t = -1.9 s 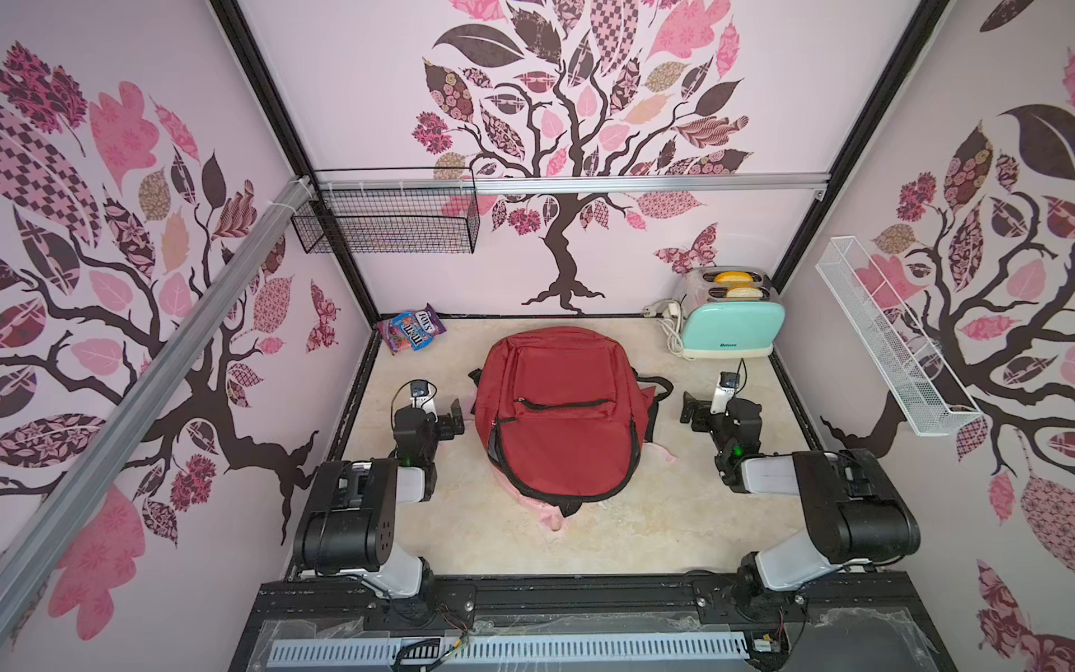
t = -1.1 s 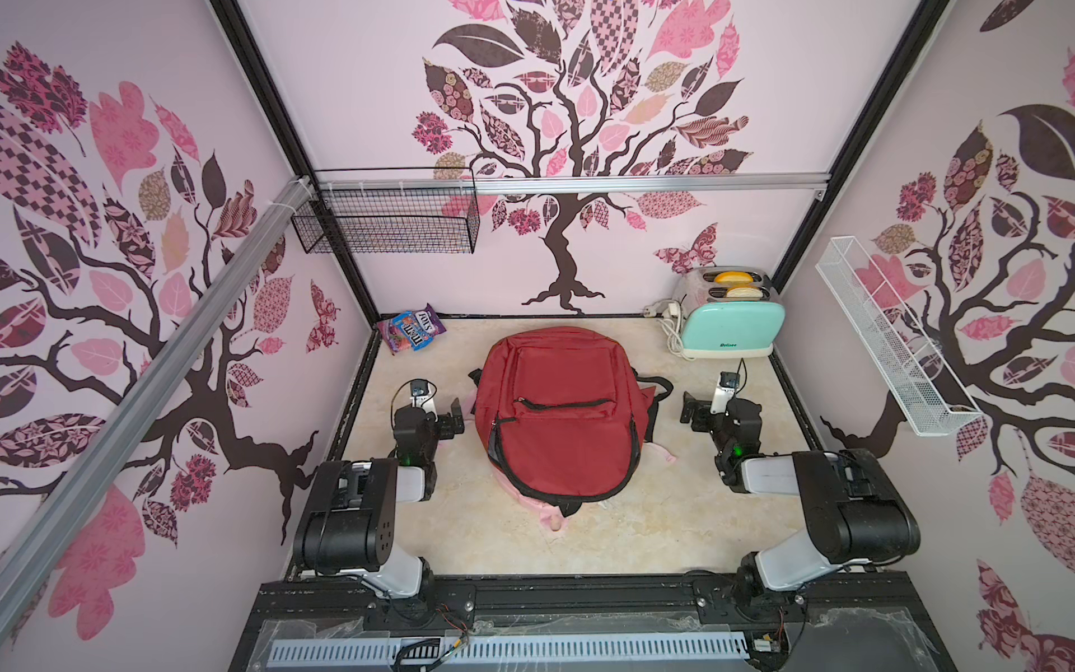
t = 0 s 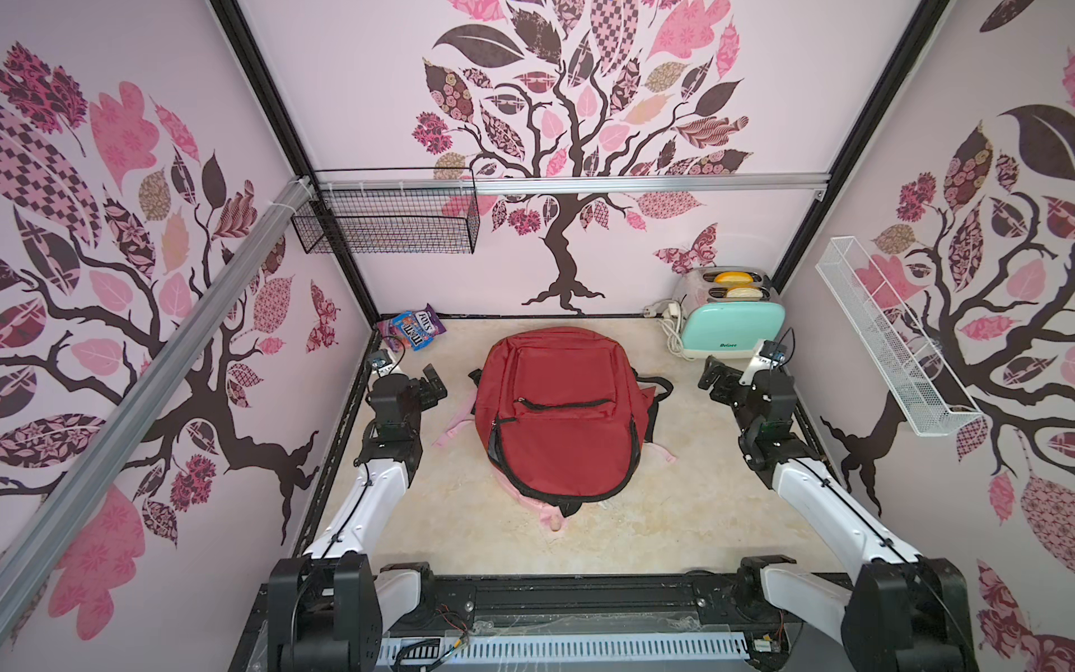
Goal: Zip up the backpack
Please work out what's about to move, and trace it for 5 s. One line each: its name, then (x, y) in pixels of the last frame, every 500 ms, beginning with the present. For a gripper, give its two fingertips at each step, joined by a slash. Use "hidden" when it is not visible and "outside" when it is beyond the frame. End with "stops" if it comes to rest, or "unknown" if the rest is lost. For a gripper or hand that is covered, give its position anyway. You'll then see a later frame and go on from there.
robot's left gripper: (389, 383)/(429, 366) (396, 422)/(430, 396) (466, 388)/(504, 376) (460, 378)/(496, 363) (475, 404)/(504, 384) (476, 415)/(506, 396) (487, 422)/(517, 405) (502, 412)/(520, 401) (498, 434)/(521, 419) (506, 432)/(524, 418) (511, 428)/(518, 423)
robot's right gripper: (708, 359)/(747, 372) (726, 367)/(760, 398) (680, 352)/(724, 365) (655, 364)/(695, 375) (630, 365)/(665, 377) (624, 372)/(655, 385) (627, 374)/(654, 388) (614, 375)/(627, 382) (603, 374)/(616, 379) stops

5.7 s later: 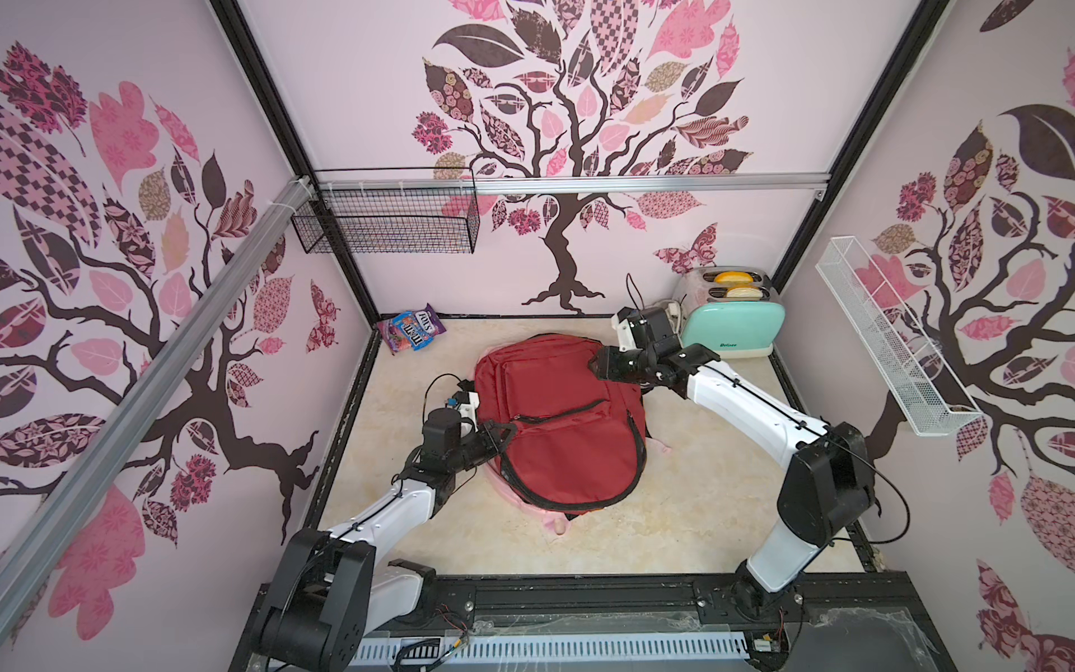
robot's right gripper: (588, 365)/(607, 368) (530, 414)/(542, 417) (523, 425)/(536, 428) (519, 415)/(532, 421) (517, 410)/(527, 416) (518, 410)/(518, 410) (527, 404)/(527, 405) (543, 407)/(544, 407) (559, 402)/(559, 402) (589, 397)/(589, 397) (609, 389)/(609, 389)

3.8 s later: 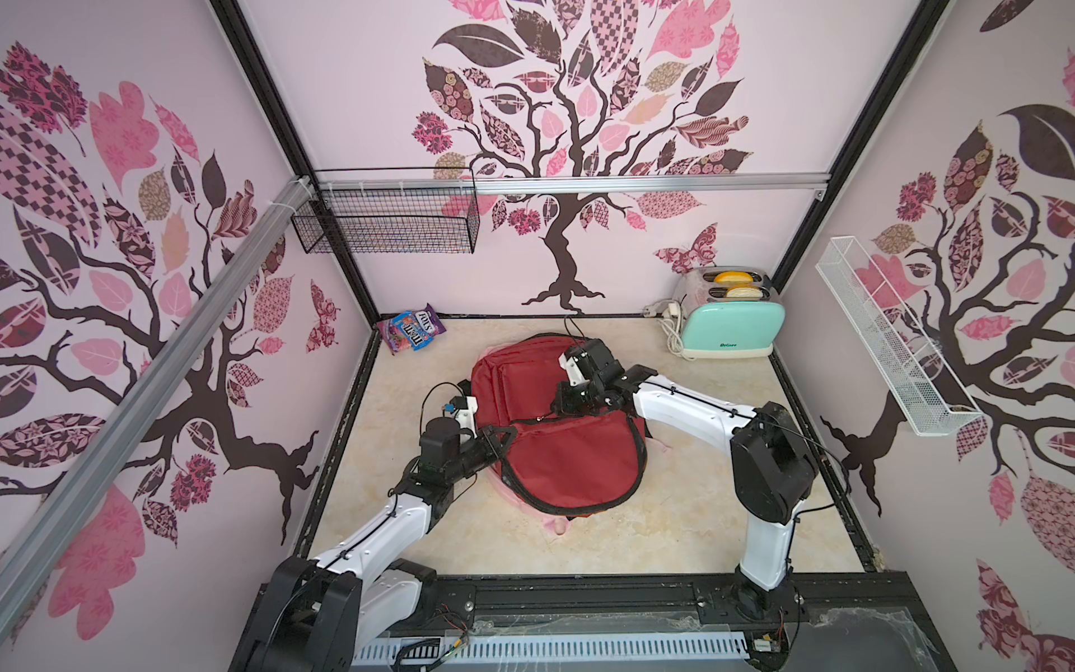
red backpack: (559, 422) (559, 422) (558, 422) (558, 422) (551, 408) (526, 407) (512, 418) (512, 418) (509, 412) (501, 380) (521, 373)
black backpack: (563, 425) (563, 425) (563, 425) (563, 425) (563, 425) (563, 422) (563, 422) (563, 422) (561, 420) (566, 402) (593, 353)
robot's left gripper: (513, 431)/(514, 430) (511, 432)/(513, 431) (510, 433)/(512, 432) (511, 432)/(512, 431) (508, 404)/(509, 403) (474, 405)/(476, 404) (458, 420)/(460, 418) (459, 417)/(461, 416) (457, 405)/(459, 403) (444, 374)/(446, 372) (469, 383)/(471, 382)
robot's right gripper: (552, 407)/(552, 407) (578, 401)/(578, 401) (600, 391)/(601, 391) (612, 388)/(613, 388) (625, 364)/(645, 372) (624, 382)/(642, 394) (618, 407)/(634, 421) (609, 426)/(622, 437) (616, 430)/(617, 431) (622, 394)/(623, 394) (634, 333)/(635, 333)

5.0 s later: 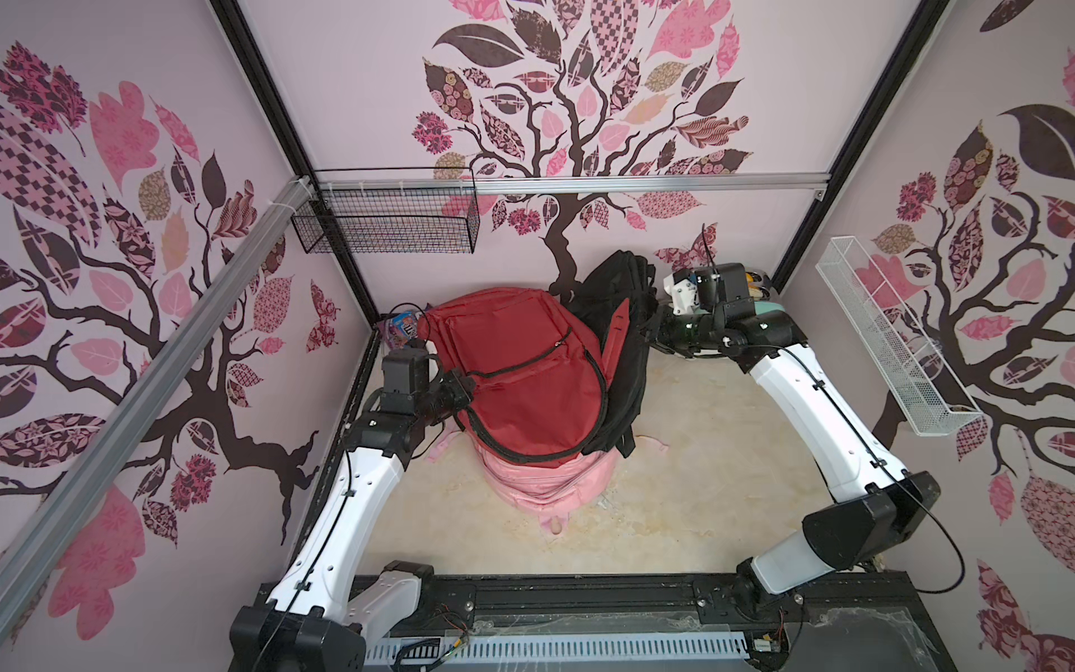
red backpack: (521, 373) (526, 390) (530, 408) (536, 415) (537, 415) (537, 415) (537, 415) (537, 415) (531, 410) (524, 407) (518, 411)
black backpack: (593, 353) (608, 330) (624, 307) (581, 331) (580, 344) (581, 265) (559, 342) (545, 406) (551, 419) (557, 426) (547, 435)
robot's left gripper: (469, 383)/(471, 382) (478, 416)/(480, 414) (484, 425)/(486, 424) (495, 422)/(497, 421) (498, 421)/(499, 419) (499, 422)/(500, 421) (499, 422)/(500, 421) (495, 428)/(497, 427) (493, 424)/(503, 415) (478, 427)/(495, 417) (461, 446)/(482, 434)
robot's right gripper: (634, 333)/(635, 333) (641, 315)/(642, 315) (644, 273)/(645, 273) (606, 276)/(606, 276) (576, 286)/(576, 287) (617, 213)/(616, 214) (572, 260)/(572, 261) (582, 350)/(582, 351) (587, 397)/(587, 398) (611, 418)/(612, 419) (606, 430)/(606, 431)

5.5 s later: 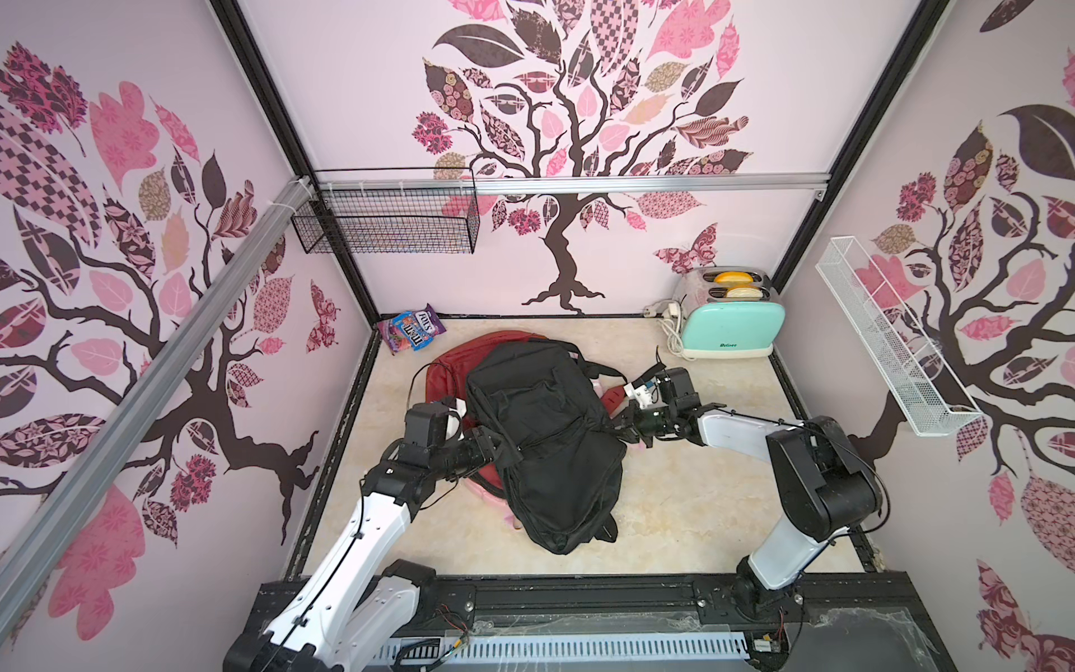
black backpack: (546, 442) (539, 430) (533, 419) stops
robot's left gripper: (492, 451)/(507, 441) (504, 429)/(505, 428) (479, 397)/(480, 396) (437, 419)/(469, 392) (459, 430)/(487, 405) (474, 432)/(494, 412) (485, 421)/(490, 417) (486, 419)/(488, 417) (488, 420)/(490, 419) stops
robot's right gripper: (600, 430)/(600, 431) (599, 411)/(600, 411) (587, 395)/(588, 396) (588, 387)/(609, 404) (587, 388)/(605, 405) (587, 396)/(597, 405) (587, 400)/(595, 407) (596, 368)/(616, 379) (528, 387)/(541, 395) (516, 402)/(528, 410) (508, 407)/(520, 415)

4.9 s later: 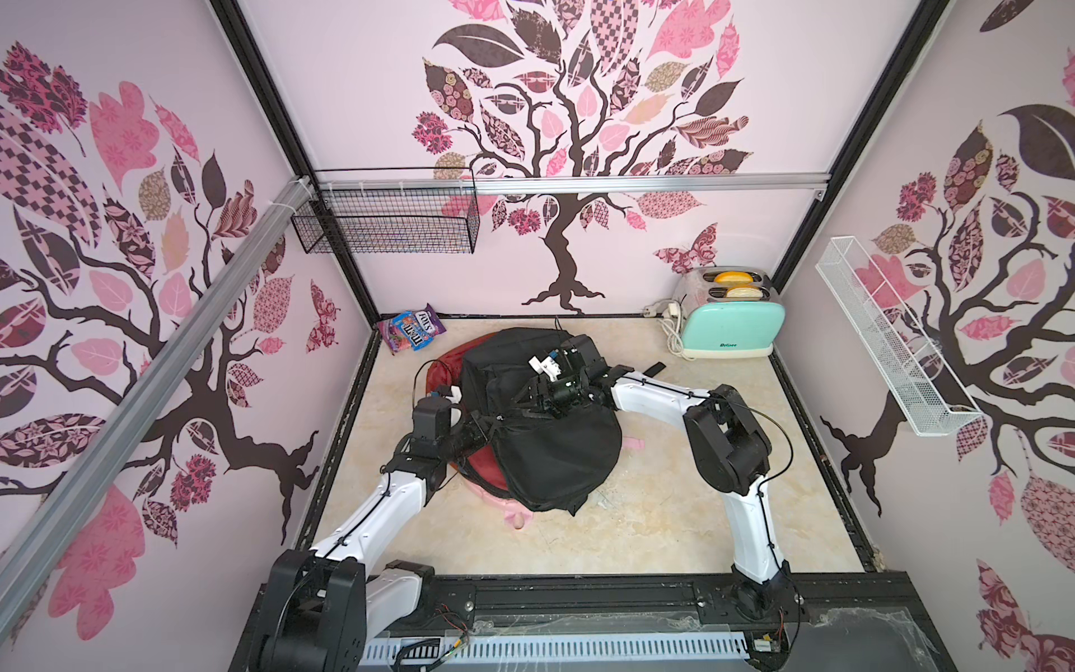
black backpack: (539, 418) (539, 418) (539, 418) (539, 419) (543, 422) (544, 423) (544, 423) (543, 423) (542, 423) (538, 419) (520, 398)
robot's left gripper: (495, 423)/(497, 421) (496, 422)/(498, 421) (496, 422)/(498, 421) (496, 422)/(498, 421) (496, 426)/(498, 424) (495, 427)/(497, 426) (493, 428)/(496, 427) (492, 429)/(495, 427) (490, 428)/(493, 427) (490, 428)/(492, 426) (473, 388)/(475, 386)
robot's right gripper: (509, 407)/(521, 415) (506, 408)/(517, 415) (500, 404)/(506, 411) (501, 407)/(501, 407) (516, 413)/(516, 413) (528, 415)/(528, 415) (546, 411)/(546, 411) (566, 401)/(567, 401) (585, 398)/(586, 398) (595, 395)/(595, 395) (607, 371)/(621, 382)

